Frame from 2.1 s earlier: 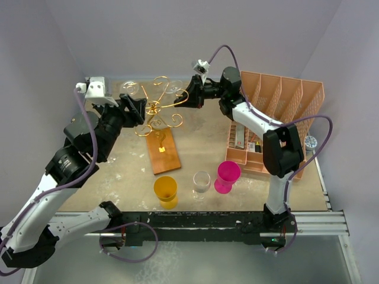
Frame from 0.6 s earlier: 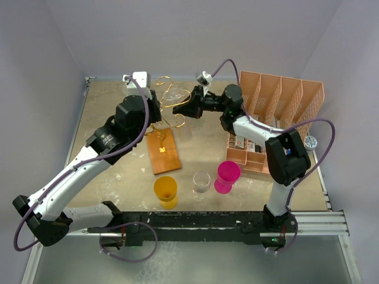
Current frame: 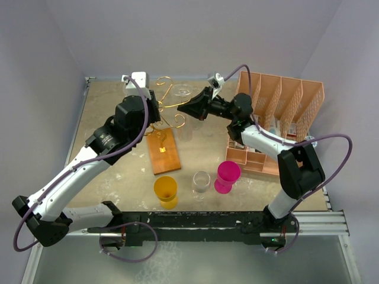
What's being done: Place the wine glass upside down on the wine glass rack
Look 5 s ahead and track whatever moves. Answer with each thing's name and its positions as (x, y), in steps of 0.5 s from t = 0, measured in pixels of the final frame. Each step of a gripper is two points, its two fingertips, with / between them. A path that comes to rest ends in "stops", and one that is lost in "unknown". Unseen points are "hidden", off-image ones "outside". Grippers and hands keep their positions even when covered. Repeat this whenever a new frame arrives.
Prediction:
clear champagne flute: (184, 116) (187, 109) (187, 103) (185, 102) stops
pink wine glass: (227, 176) (227, 176) (227, 176) (227, 176) (227, 176) (227, 176) (227, 176) (227, 176) (225, 169) (233, 140) (244, 113)
robot's left gripper: (152, 102)/(157, 102) (150, 102)/(156, 102) (144, 98)/(153, 98) (142, 98)/(152, 98) (139, 98)/(151, 98) (130, 104)/(144, 106) (137, 108)/(151, 111) (140, 105)/(153, 108) (136, 101)/(150, 104) (144, 99)/(158, 102) (173, 93)/(181, 93)
robot's right gripper: (178, 106)/(178, 106) (183, 100)/(183, 100) (183, 98)/(183, 98) (179, 103)/(180, 101) (183, 112)/(189, 104) (209, 120)/(222, 115) (231, 148)/(244, 147) (234, 168)/(241, 167) (236, 165)/(236, 165) (244, 136)/(244, 136) (257, 117)/(257, 117)

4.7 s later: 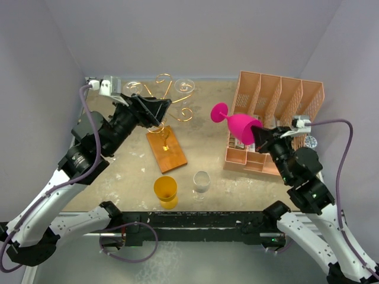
pink wine glass: (239, 125) (249, 103) (247, 98) (244, 102) (241, 100) (233, 96) (223, 92) (209, 91) (212, 97) (214, 98) (215, 99)
robot's left gripper: (157, 97)/(169, 99) (192, 88)/(197, 87) (221, 94)/(225, 92) (226, 82)/(229, 79) (224, 76)/(225, 75) (221, 73)/(221, 73) (207, 65)/(207, 65) (202, 67)/(203, 67) (215, 79)/(215, 79) (220, 85)/(221, 85) (217, 84)/(218, 84)
robot's right gripper: (253, 125)/(253, 125) (262, 109)/(262, 109) (259, 102)/(259, 102) (255, 105)/(255, 105) (248, 108)/(248, 108) (242, 110)/(242, 110) (238, 122)/(244, 120) (256, 108)/(264, 112) (245, 92)/(252, 94) (231, 82)/(235, 85) (246, 82)/(248, 85)

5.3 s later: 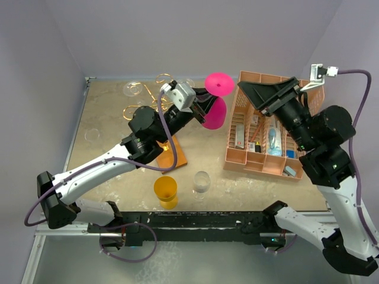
pink wine glass: (216, 101) (220, 105) (221, 105) (220, 105) (210, 107) (198, 109) (190, 110) (182, 112) (182, 119) (188, 121) (188, 122)
robot's left gripper: (222, 88)/(222, 88) (227, 93)/(227, 94) (226, 98)/(228, 101) (200, 100)/(207, 105) (161, 104)/(169, 107) (147, 109)/(156, 112) (143, 110)/(153, 113) (142, 110)/(151, 113) (142, 110)/(152, 113) stops
robot's right gripper: (241, 81)/(244, 83) (235, 91)/(237, 92) (233, 97)/(233, 97) (235, 96)/(235, 96) (219, 100)/(219, 100) (207, 99)/(207, 99) (196, 101)/(196, 101) (188, 101)/(188, 101) (187, 109)/(187, 109) (195, 111)/(195, 111) (194, 110)/(194, 110)

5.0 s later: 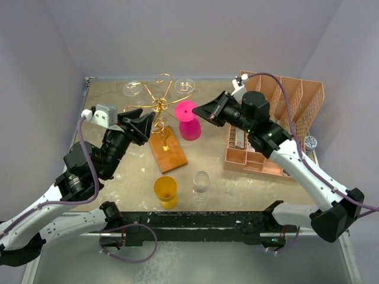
clear wine glass: (201, 184) (201, 184) (201, 184) hidden (201, 184) hidden hidden (201, 130) (207, 125) (216, 118) (221, 118)
robot's left gripper: (144, 108)/(154, 111) (145, 109)/(156, 113) (173, 115)/(185, 126) (211, 165)/(216, 180) (199, 179)/(202, 191) (200, 187)/(202, 194) (202, 188)/(202, 190) (201, 152)/(202, 154) (211, 133)/(213, 135) (219, 132)/(220, 133) (222, 132)/(223, 134)
robot's right gripper: (194, 110)/(194, 110) (194, 105)/(199, 109) (211, 110)/(219, 113) (233, 121)/(243, 127) (236, 123)/(246, 129) (236, 124)/(245, 130) (238, 124)/(247, 130) (235, 127)/(242, 133) (231, 114)/(231, 120) (225, 106)/(225, 112) (223, 110)/(223, 112)

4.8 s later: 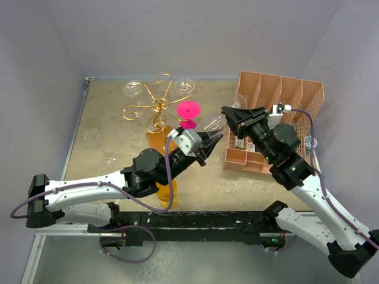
clear wine glass: (220, 118) (223, 118) (233, 123) (233, 128) (226, 129) (211, 131) (189, 141) (175, 143) (170, 137) (164, 136) (160, 139)
robot's left gripper: (221, 132)/(222, 133) (223, 132)/(224, 134) (210, 137)/(217, 145) (196, 116)/(205, 127) (201, 114)/(211, 118) (157, 101)/(168, 103) (130, 105)/(141, 104) (126, 106)/(137, 105) (123, 107)/(134, 106) stops
robot's right gripper: (223, 108)/(223, 110) (225, 110)/(225, 110) (238, 110)/(238, 110) (234, 115)/(234, 115) (228, 118)/(228, 118) (210, 125)/(210, 125) (185, 132)/(185, 132) (172, 134)/(172, 134) (168, 129)/(168, 129) (162, 126)/(162, 126) (154, 130)/(154, 130)

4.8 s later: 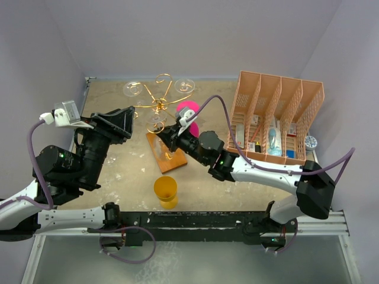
robot's left gripper: (122, 107)/(133, 106) (122, 107)/(133, 106) (122, 107)/(133, 106) (122, 107)/(133, 106) (121, 109)/(131, 108) (123, 110)/(134, 109) (125, 114)/(138, 114) (170, 149)/(178, 158) (181, 182)/(186, 193) (171, 193)/(175, 200) (173, 197)/(174, 198)
robot's right gripper: (156, 129)/(156, 129) (151, 133)/(151, 133) (153, 136)/(153, 136) (157, 131)/(157, 131) (156, 134)/(159, 131) (157, 146)/(168, 133) (168, 158)/(178, 143) (193, 146)/(208, 138) (209, 137)/(226, 135) (218, 134)/(234, 135) (222, 134)/(238, 136)

